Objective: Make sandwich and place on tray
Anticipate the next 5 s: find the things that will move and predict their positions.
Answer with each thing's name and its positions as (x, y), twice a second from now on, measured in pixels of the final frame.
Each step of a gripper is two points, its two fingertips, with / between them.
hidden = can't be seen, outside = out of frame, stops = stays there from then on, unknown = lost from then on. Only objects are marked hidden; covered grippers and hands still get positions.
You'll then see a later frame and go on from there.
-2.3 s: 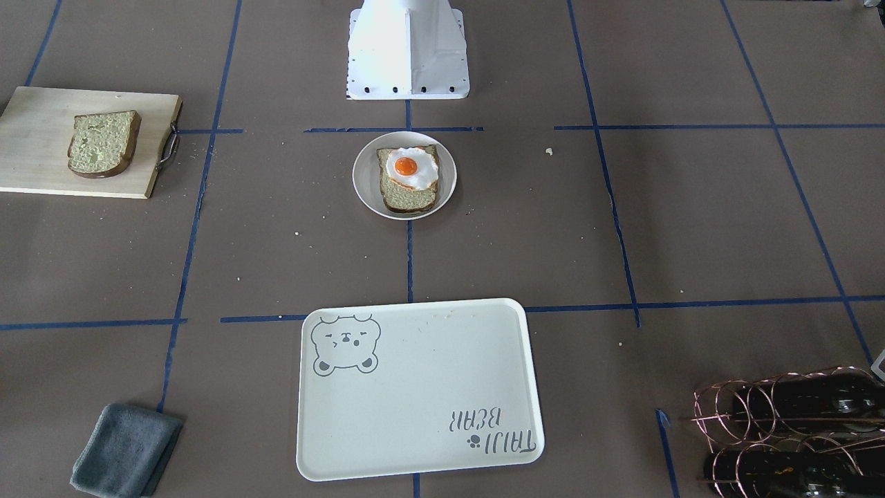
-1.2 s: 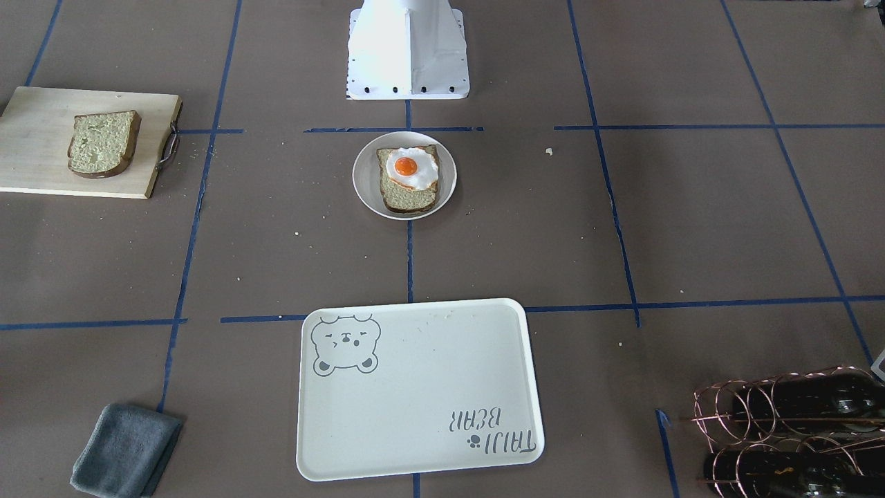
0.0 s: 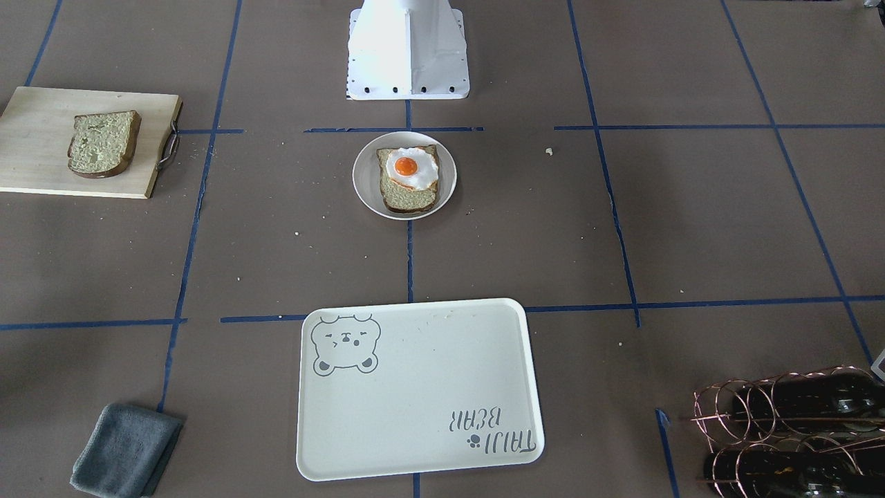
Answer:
bread slice: (104, 142) (104, 142) (104, 142) (104, 142) (104, 142) (104, 142) (103, 142) (103, 141) (105, 140) (112, 139) (136, 141)
robot's left gripper: outside outside/(842, 242) (831, 246)/(774, 230) (806, 241)/(752, 225) stops
robot's right gripper: outside (22, 188)/outside (55, 143)/(10, 149) (93, 140)/(47, 142) (92, 138)/(50, 141) (90, 142)/(64, 143) (89, 142)/(64, 144) (91, 143)/(66, 144) (88, 144)/(77, 144) (91, 141)/(85, 141) (95, 134)/(91, 135)

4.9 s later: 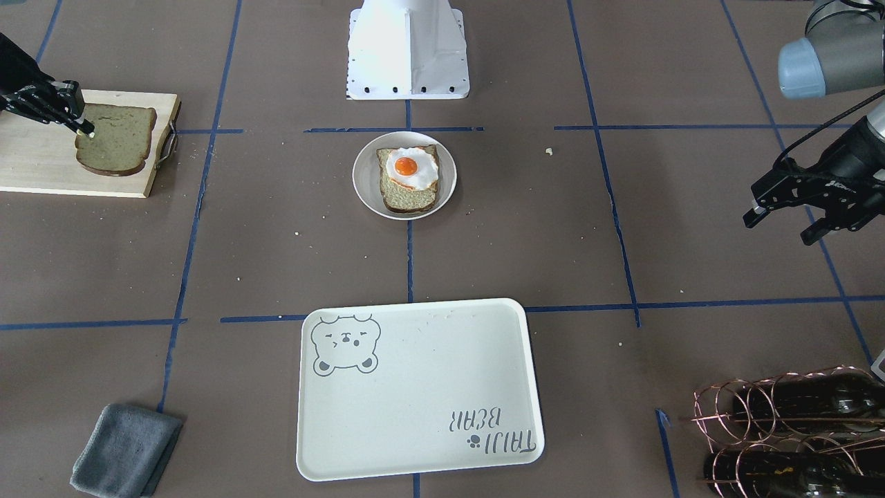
bread slice: (116, 138) (206, 149) (295, 160) (376, 170) (393, 171) (409, 171) stops
robot's left gripper: (802, 240)/(748, 224) (801, 240)/(748, 224) (802, 241)/(749, 225) (802, 241)/(749, 227) (802, 241)/(749, 226) (800, 242)/(747, 226) (771, 244)/(718, 230) (628, 215)/(580, 208) (528, 188)/(487, 187) (481, 171)/(450, 171) (467, 172)/(447, 172)
robot's right gripper: (93, 134)/(88, 135) (134, 150)/(130, 151) (264, 168)/(260, 169) (374, 165)/(371, 165) (387, 164)/(383, 165) (391, 166)/(381, 168) (391, 161)/(346, 165) (318, 184)/(264, 184) (213, 203)/(153, 210) (154, 204)/(92, 213) (150, 202)/(89, 212)

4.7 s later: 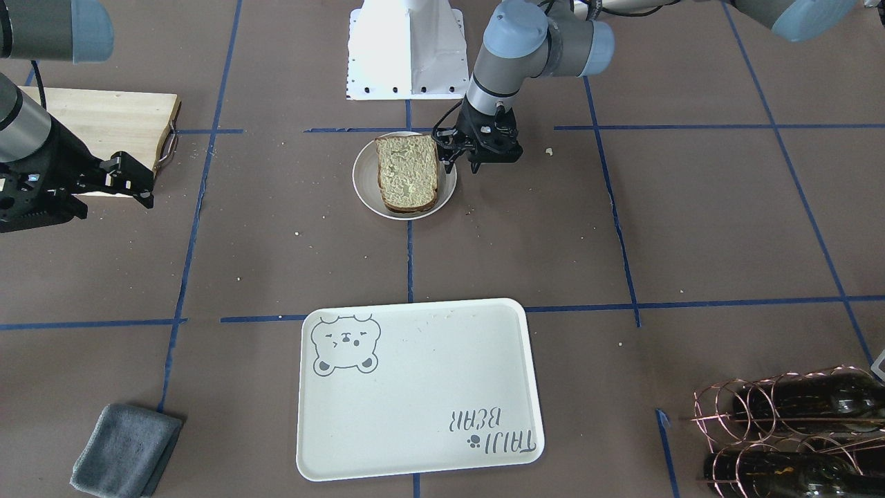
bread slice: (408, 170) (408, 170) (408, 170) (403, 165) (400, 170) (397, 182) (401, 262) (422, 353) (430, 391) (422, 388) (416, 388)
round white plate: (404, 176) (404, 176) (404, 176) (401, 171) (399, 173) (398, 181) (394, 260) (412, 352) (421, 391) (416, 387) (413, 387)
bread slice with fried egg: (408, 178) (408, 178) (408, 178) (404, 173) (402, 175) (401, 185) (399, 262) (417, 350) (425, 386) (419, 385) (415, 387)
robot's left gripper: (472, 171)/(446, 171) (464, 174)/(447, 174) (456, 173)/(441, 173) (446, 166)/(441, 166) (443, 163)/(440, 163) (449, 175)/(447, 175) (436, 225)/(434, 226) (440, 317)/(439, 319) (446, 341)/(445, 343) (447, 317)/(436, 331) (498, 278)/(467, 301)
robot's right gripper: (150, 203)/(88, 213) (150, 202)/(88, 211) (149, 202)/(88, 211) (148, 202)/(87, 211) (143, 202)/(82, 211) (84, 206)/(19, 218) outside outside outside stops

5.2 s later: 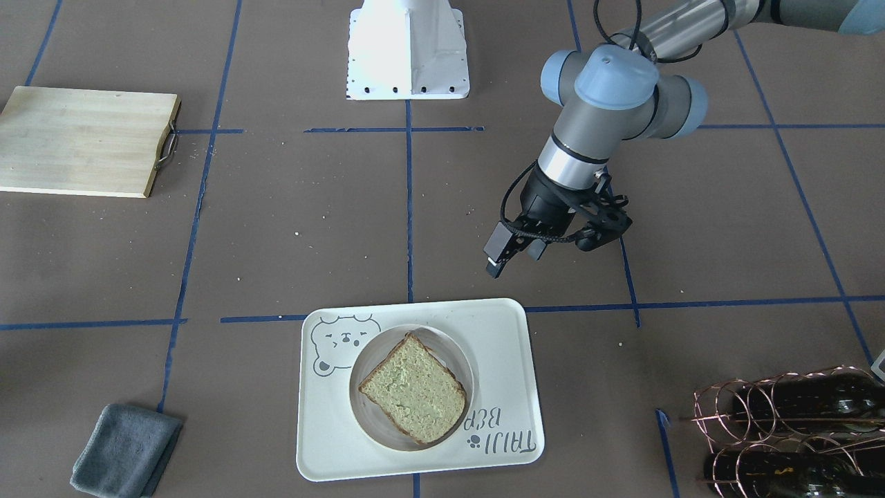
robot's left gripper: (530, 261)/(492, 278) (664, 254)/(607, 255) (838, 239)/(771, 227) outside/(867, 199) outside/(879, 202) outside outside outside stops

